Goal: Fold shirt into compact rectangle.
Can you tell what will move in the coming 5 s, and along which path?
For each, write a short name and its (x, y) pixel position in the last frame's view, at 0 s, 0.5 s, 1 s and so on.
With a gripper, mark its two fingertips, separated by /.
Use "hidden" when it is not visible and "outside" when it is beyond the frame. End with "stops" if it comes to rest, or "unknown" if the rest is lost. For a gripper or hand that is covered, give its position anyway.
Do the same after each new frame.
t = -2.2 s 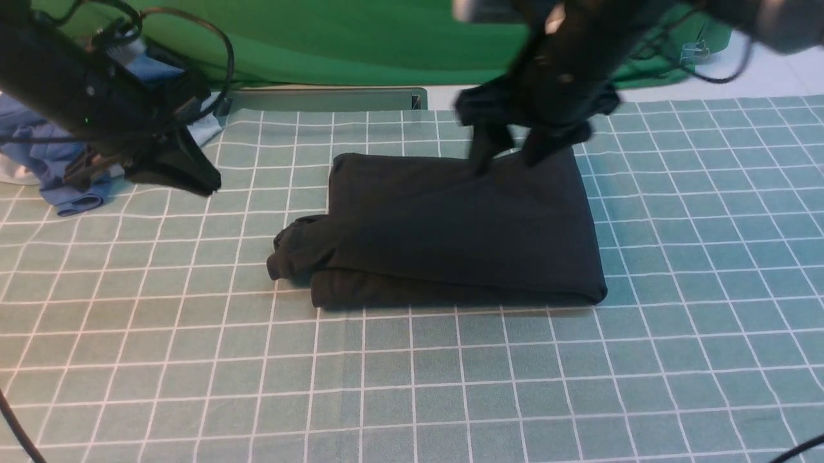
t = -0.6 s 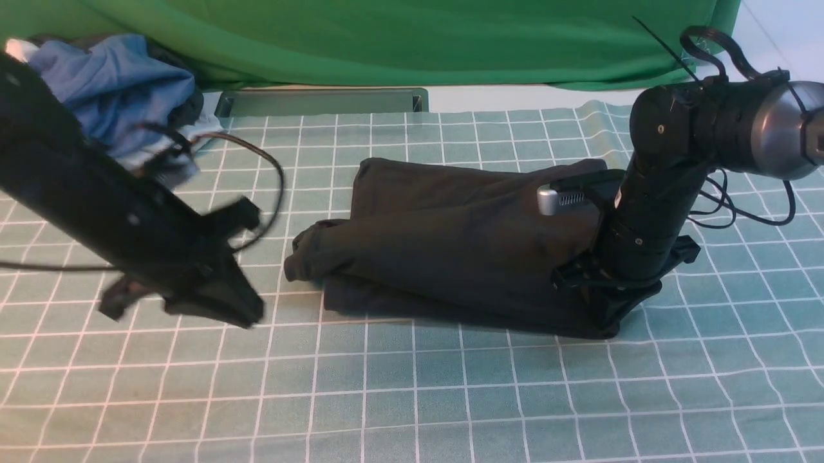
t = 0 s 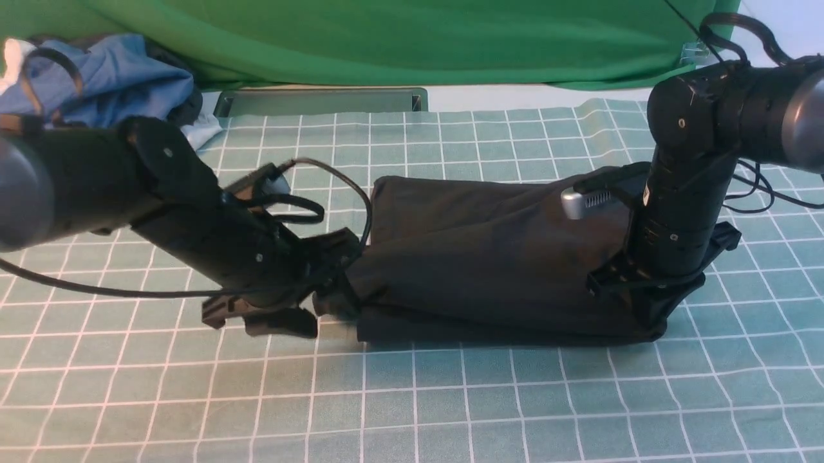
dark gray shirt: (501, 262) (504, 265) (506, 268) (516, 294) (521, 313) stops
robot's left gripper: (332, 325)/(369, 311) (377, 338)/(420, 327) (394, 333)/(397, 333) (395, 371)/(397, 370) (398, 399)/(402, 398) (361, 353)/(407, 351) (321, 257)/(361, 258) (319, 230)/(325, 230) stops
robot's right gripper: (647, 325)/(654, 322) (644, 321)/(652, 319) (646, 325)/(654, 323) (674, 364)/(682, 361) (671, 385)/(682, 382) (686, 406)/(730, 390) (766, 281)/(805, 268) outside outside outside outside

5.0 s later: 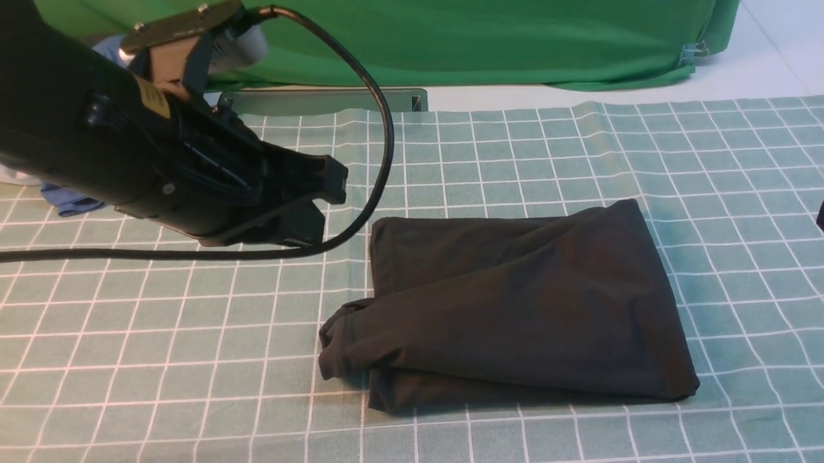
robot's left gripper: (323, 227)/(327, 228) (324, 220)/(329, 220) (327, 207)/(332, 207) (324, 205)/(329, 205) (275, 279)/(279, 279) (153, 270)/(156, 271) (122, 318)/(126, 319) (71, 349)/(76, 350) (78, 399)/(82, 399) (61, 402)/(65, 402) (35, 401)/(40, 401)
robot's right gripper: outside (776, 242)/(785, 237) outside outside outside outside stops

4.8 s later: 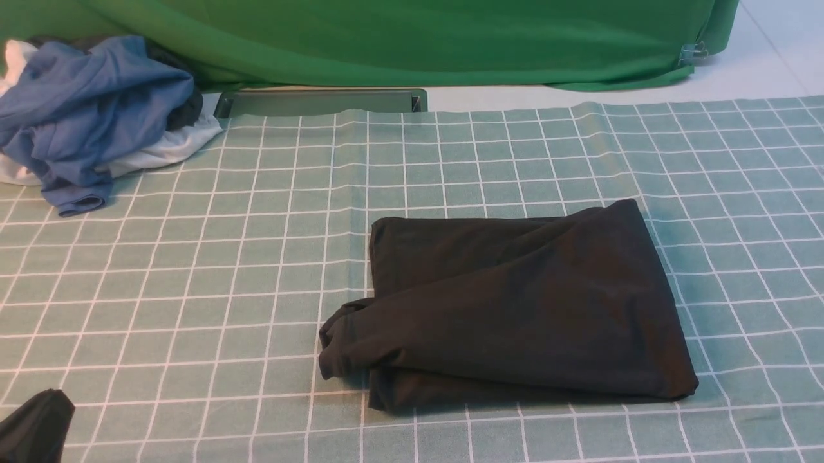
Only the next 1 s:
robot's left gripper: (52, 402)/(56, 402) (34, 401)/(39, 401) (32, 401)/(37, 401)

